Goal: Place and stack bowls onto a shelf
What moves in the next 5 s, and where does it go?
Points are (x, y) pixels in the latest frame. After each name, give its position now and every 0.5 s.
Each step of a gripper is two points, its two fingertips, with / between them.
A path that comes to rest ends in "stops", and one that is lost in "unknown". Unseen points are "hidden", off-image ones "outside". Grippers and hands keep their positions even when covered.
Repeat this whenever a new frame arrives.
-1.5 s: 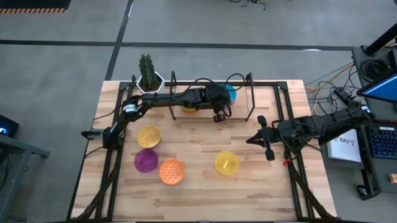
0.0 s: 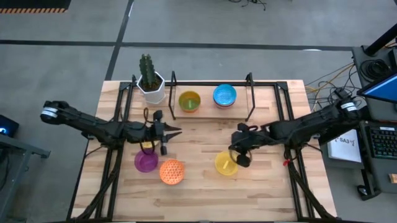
translucent yellow bowl: (227, 163) (227, 163) (227, 163) (223, 155) (204, 115) (192, 93) (190, 97) stops
robot's left gripper: (181, 129)/(182, 131) (177, 129)/(177, 130) (177, 129)/(177, 131) (176, 127)/(177, 128) (170, 122)/(170, 124) (169, 123)/(169, 125) (169, 123)/(170, 125) (170, 125)/(170, 127) (173, 129)/(174, 130) (170, 137)/(171, 138) (156, 140)/(159, 142)
robot's right gripper: (228, 149)/(228, 149) (222, 151)/(222, 146) (222, 156)/(221, 151) (218, 152)/(218, 152) (199, 110)/(199, 110) (199, 85)/(199, 85) (196, 88)/(197, 86) (194, 93)/(195, 90) (205, 122)/(205, 120) (225, 141)/(225, 139) (232, 142)/(232, 140)

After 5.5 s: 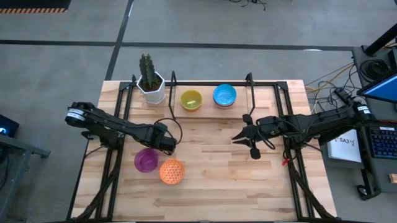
yellow patterned bowl: hidden (152, 137) (175, 129) (212, 115) (219, 99) (223, 92) stops
robot's left gripper: (158, 140)/(162, 143) (161, 142)/(163, 144) (171, 141)/(171, 141) (213, 125)/(213, 126) (226, 101)/(227, 102) (227, 100)/(227, 101) (227, 95)/(228, 100) (223, 95)/(224, 101) (226, 98)/(227, 104) (224, 111)/(224, 118) (206, 141)/(206, 148)
robot's right gripper: (232, 142)/(232, 140) (232, 142)/(232, 140) (239, 144)/(239, 142) (245, 145)/(244, 143) (245, 146)/(245, 144) (245, 147)/(245, 145) (245, 146)/(244, 144) (244, 145)/(244, 143) (244, 142)/(243, 140) (242, 138)/(242, 138) (240, 137)/(240, 137)

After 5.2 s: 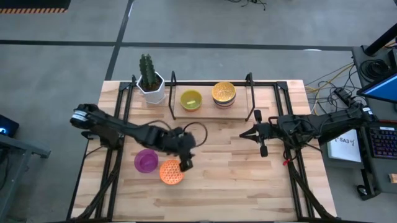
translucent purple bowl: (146, 160) (146, 160) (146, 160) (146, 159) (147, 157) (160, 136) (176, 110) (192, 84) (192, 94) stops
robot's left gripper: (193, 149)/(195, 155) (167, 161)/(170, 167) (148, 170)/(150, 177) (147, 170)/(148, 174) (149, 171)/(149, 171) (172, 151)/(172, 151) (188, 108)/(188, 108) (195, 95)/(195, 95) (193, 104)/(193, 104) stops

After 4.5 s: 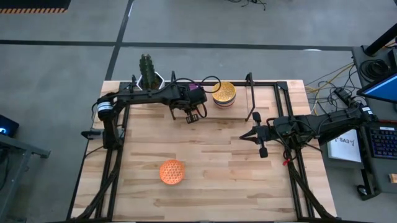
orange patterned bowl: (172, 172) (172, 172) (172, 172) (172, 172) (172, 172) (172, 172) (172, 172) (172, 171) (176, 169) (186, 153) (203, 125)
robot's left gripper: (192, 104)/(192, 104) (192, 103)/(193, 106) (188, 104)/(190, 111) (198, 132)/(198, 140) (195, 143)/(195, 151) (175, 125)/(177, 132) (173, 127)/(175, 134) stops
robot's right gripper: (240, 138)/(240, 138) (240, 138)/(240, 138) (240, 138)/(240, 138) (234, 141)/(234, 141) (215, 154)/(215, 154) (198, 161)/(198, 161) (182, 167)/(183, 164) (176, 162)/(178, 156) (177, 160)/(178, 160) (190, 139)/(190, 139) (228, 82)/(228, 82)

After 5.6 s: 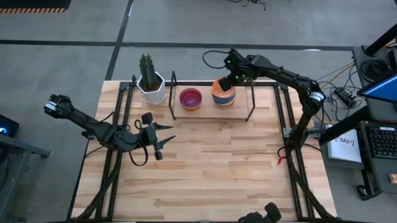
robot's right gripper: (231, 81)/(231, 81) (230, 83)/(231, 82) (230, 82)/(231, 81) (222, 75)/(223, 74) (213, 77)/(213, 77) (216, 81)/(216, 81) (209, 89)/(209, 89) (213, 95)/(213, 95) (214, 94)/(214, 94) (218, 96)/(218, 96) (231, 124)/(231, 124)

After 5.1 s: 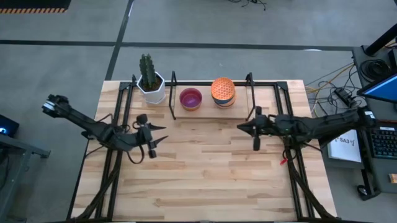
robot's left gripper: (167, 128)/(169, 135) (154, 120)/(155, 125) (151, 120)/(152, 121) (151, 117)/(151, 118) stops
robot's right gripper: (235, 126)/(235, 126) (249, 127)/(249, 127) (253, 128)/(253, 128) (251, 132)/(251, 132) stops

